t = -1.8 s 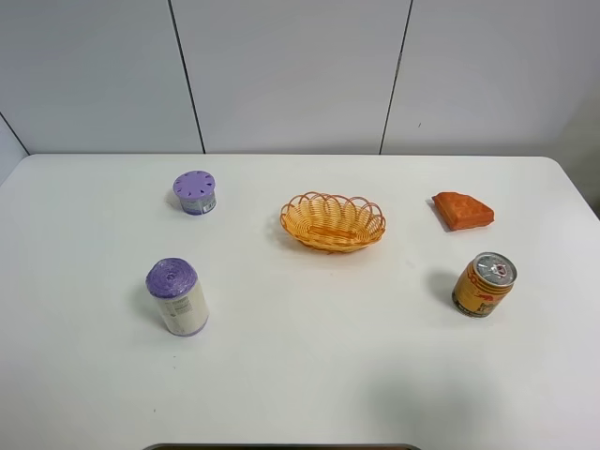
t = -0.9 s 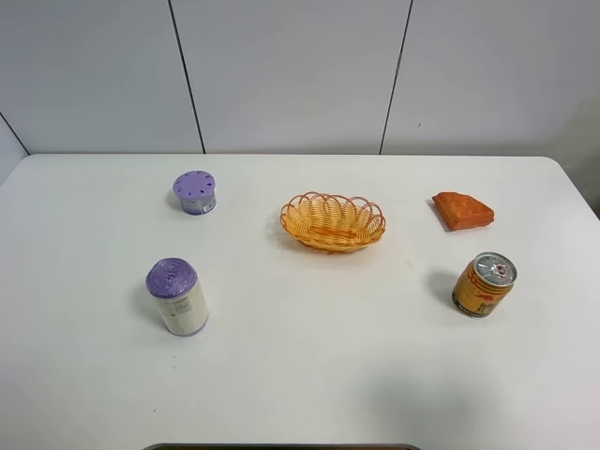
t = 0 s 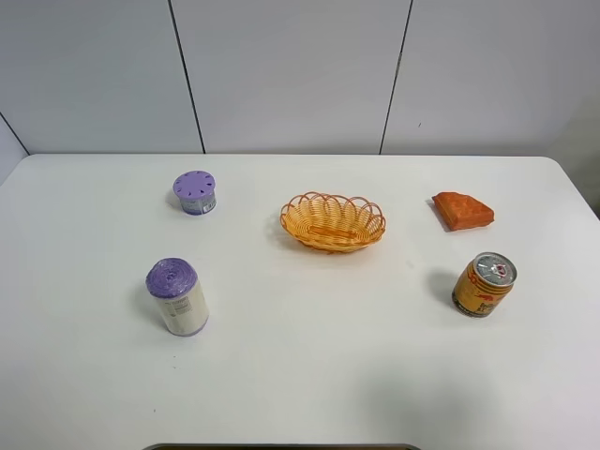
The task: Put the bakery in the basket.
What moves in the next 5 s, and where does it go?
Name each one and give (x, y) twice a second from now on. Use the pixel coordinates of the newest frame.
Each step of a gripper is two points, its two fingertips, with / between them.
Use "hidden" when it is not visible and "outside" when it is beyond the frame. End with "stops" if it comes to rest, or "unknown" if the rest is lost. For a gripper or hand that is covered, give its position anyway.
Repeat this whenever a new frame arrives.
orange waffle wedge: (462, 210) (462, 210) (462, 210) (462, 210) (462, 210) (462, 210) (462, 210) (462, 210) (462, 210) (464, 208) (469, 200)
black robot gripper: outside outside (556, 197)/(598, 198) (534, 172)/(598, 169) (507, 170)/(575, 165) (483, 179)/(546, 172) (469, 195)/(528, 186) (455, 211)/(511, 201) (444, 224)/(496, 212) (447, 221)/(493, 210) (450, 211)/(493, 200)

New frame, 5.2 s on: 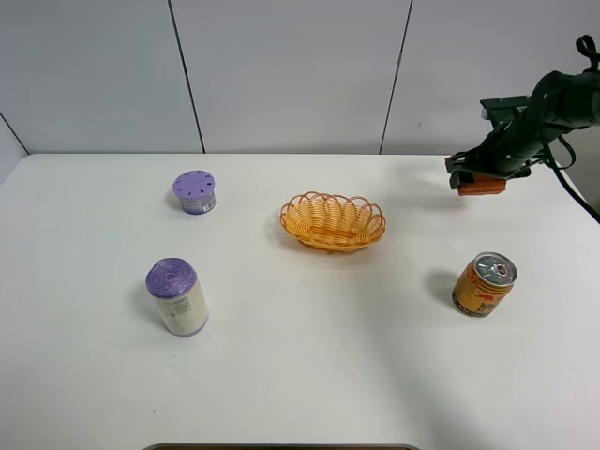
orange waffle wedge: (476, 177) (417, 169) (364, 165) (338, 176) (338, 195) (335, 205) (335, 210) (332, 218) stops
black robot gripper: (455, 188)/(502, 177) (393, 178)/(441, 170) (339, 173)/(388, 166) (312, 183)/(362, 176) (312, 201)/(361, 195) (311, 211)/(359, 205) (311, 216)/(359, 210) (308, 216)/(369, 212) (305, 213)/(376, 209) (309, 188)/(389, 182) outside

